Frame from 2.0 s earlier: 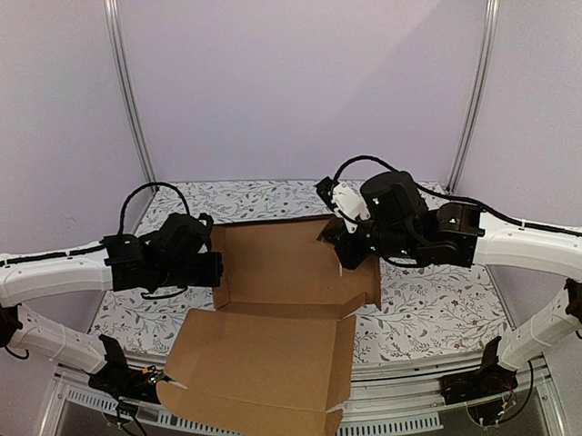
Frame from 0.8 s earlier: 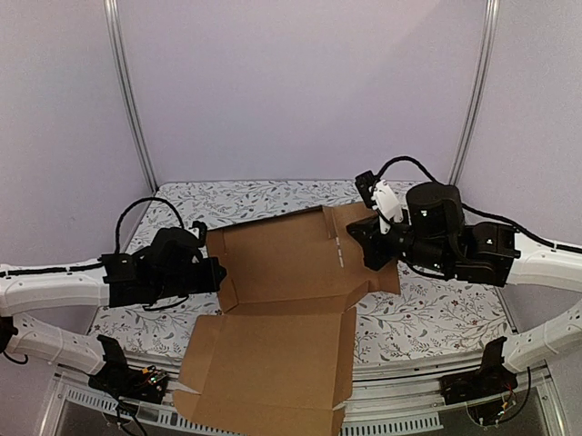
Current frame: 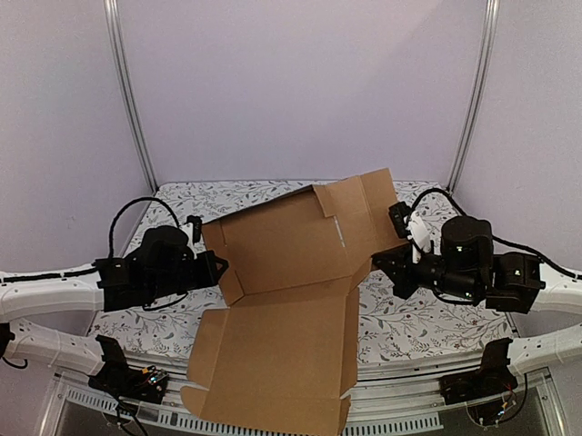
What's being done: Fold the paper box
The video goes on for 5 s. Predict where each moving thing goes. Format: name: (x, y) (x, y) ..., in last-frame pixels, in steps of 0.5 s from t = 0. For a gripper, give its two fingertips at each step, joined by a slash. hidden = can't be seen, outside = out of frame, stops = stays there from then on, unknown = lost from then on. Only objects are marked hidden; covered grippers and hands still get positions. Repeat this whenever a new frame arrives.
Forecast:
brown cardboard box: (286, 303) (284, 301) (279, 300) (272, 305) (271, 303) (267, 293) (256, 285) (254, 283) (254, 277) (256, 275) (257, 272)
robot's left gripper: (225, 264)/(226, 264) (222, 265)/(223, 265) (220, 265)/(221, 265) (215, 260)/(216, 260) (209, 254)/(210, 254) (197, 249)/(197, 248) (184, 251)/(185, 251) (180, 250)/(181, 250) (178, 249)/(179, 249) (183, 250)/(183, 250) (184, 243)/(185, 243)
robot's right gripper: (374, 257)/(374, 257) (364, 262)/(364, 262) (333, 264)/(333, 264) (324, 279)/(324, 279) (344, 270)/(344, 269) (345, 288)/(356, 272) (317, 295)/(337, 283) (308, 299)/(321, 294) (319, 300)/(323, 298) (328, 299)/(328, 299) (330, 305)/(330, 305)

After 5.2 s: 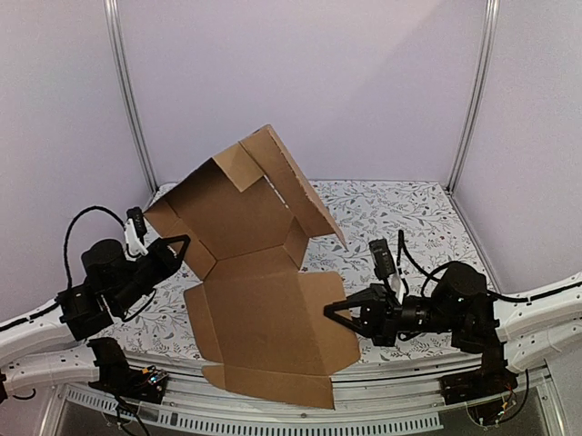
brown cardboard box: (257, 271) (257, 268) (264, 260) (263, 283) (263, 303) (260, 308) (252, 311) (252, 307) (255, 301) stops
robot's left gripper: (188, 239)/(189, 239) (199, 228)/(199, 227) (193, 215)/(194, 215) (195, 224)/(196, 224) (203, 234)/(204, 235) (203, 237)/(204, 237) (200, 241)/(201, 241) (192, 248)/(193, 248) (191, 251)/(192, 251) (189, 253)/(190, 252) (188, 256)/(191, 256)
robot's right gripper: (325, 308)/(325, 307) (309, 317)/(309, 316) (338, 296)/(335, 274) (397, 257)/(399, 226) (379, 252)/(381, 228) (352, 266)/(352, 243) (315, 273)/(319, 252) (299, 251)/(314, 235) (295, 244)/(312, 232) (298, 239)/(308, 233) (301, 231)/(302, 231)

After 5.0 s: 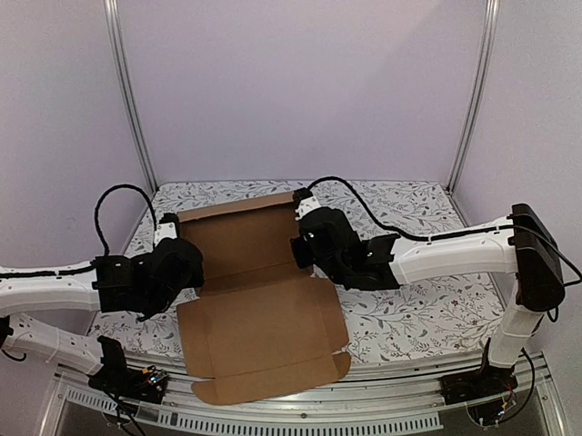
brown cardboard box: (257, 301) (267, 310) (275, 311) (281, 321) (281, 327) (282, 332) stops
robot's left gripper: (188, 257)/(192, 256) (182, 257)/(205, 254) (183, 257)/(211, 257) (199, 225)/(225, 227) (246, 221)/(260, 222) (281, 221)/(282, 221) (290, 233)/(290, 233) (295, 234)/(296, 234) (294, 234)/(295, 234) (291, 237)/(291, 237) (289, 237)/(289, 237)
robot's right gripper: (301, 231)/(301, 230) (300, 238)/(301, 237) (304, 237)/(304, 237) (294, 247)/(294, 247) (289, 252)/(289, 252) (289, 257)/(290, 257) (290, 260)/(290, 260) (292, 268)/(298, 263) (293, 265)/(298, 260) (290, 260)/(294, 257) (286, 249)/(286, 248)

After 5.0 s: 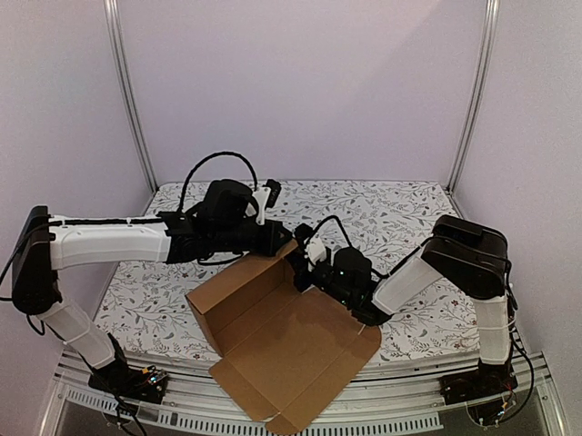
brown cardboard box: (282, 334) (282, 334) (282, 334) (280, 334) (277, 333) (274, 334) (270, 337) (265, 336) (259, 337) (254, 338) (249, 341)
robot's left gripper: (289, 237)/(290, 237) (289, 237)/(289, 237) (288, 237)/(288, 237) (287, 237)/(288, 237) (286, 236)/(286, 236) (283, 237)/(284, 237) (276, 238)/(276, 239) (262, 236)/(263, 236) (247, 236)/(248, 236) (241, 237)/(242, 237) (226, 238)/(227, 238)
robot's right gripper: (286, 249)/(286, 248) (282, 255)/(290, 249) (288, 260)/(288, 260) (285, 265)/(293, 260) (289, 266)/(289, 265) (288, 276)/(305, 264) (314, 273)/(342, 249) (356, 306)/(385, 293) (353, 328)/(375, 329) (345, 332)/(362, 338) (334, 333)/(347, 338)

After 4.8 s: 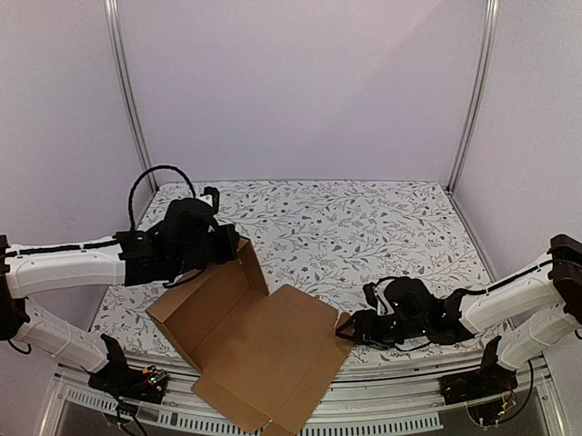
brown cardboard box: (252, 339) (246, 343) (250, 342) (272, 323) (294, 283) (324, 251) (332, 252) (325, 262) (313, 275) (315, 284) (318, 292)
robot's left gripper: (236, 238)/(237, 237) (216, 241)/(216, 241) (207, 248)/(208, 248) (190, 241)/(197, 240) (179, 232)/(189, 232) (174, 230)/(184, 230) (170, 230)/(181, 230) (171, 233)/(181, 233) (175, 238)/(188, 239) (206, 265)/(225, 271) (214, 279)/(235, 289)
robot's right gripper: (337, 333)/(352, 338) (334, 336)/(342, 339) (336, 328)/(336, 328) (347, 269)/(347, 269) (358, 219)/(358, 219) (357, 185)/(357, 185) (344, 175)/(344, 175) (319, 209)/(318, 193) (311, 225)/(310, 192) (318, 237)/(317, 202) (341, 235)/(346, 202)

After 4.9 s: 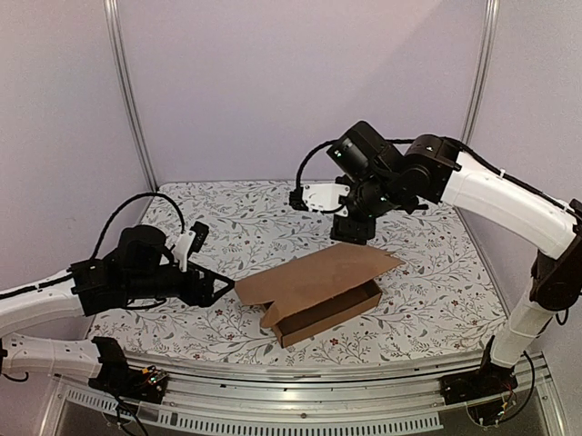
robot's left gripper: (214, 276)/(234, 285) (214, 299)/(239, 318) (223, 296)/(248, 324) (239, 290)/(252, 309) (244, 298)/(252, 310) (248, 303)/(253, 312) (250, 301)/(250, 301) (243, 287)/(244, 288) (231, 277)/(231, 278) stops
robot's right gripper: (334, 235)/(337, 202) (374, 235)/(391, 202) (375, 241)/(396, 213) (379, 241)/(402, 213) (379, 240)/(403, 212) (380, 239)/(404, 211) (382, 237)/(407, 210) (404, 219)/(432, 197) (406, 240)/(432, 227) (386, 252)/(402, 240) (377, 256)/(389, 242)

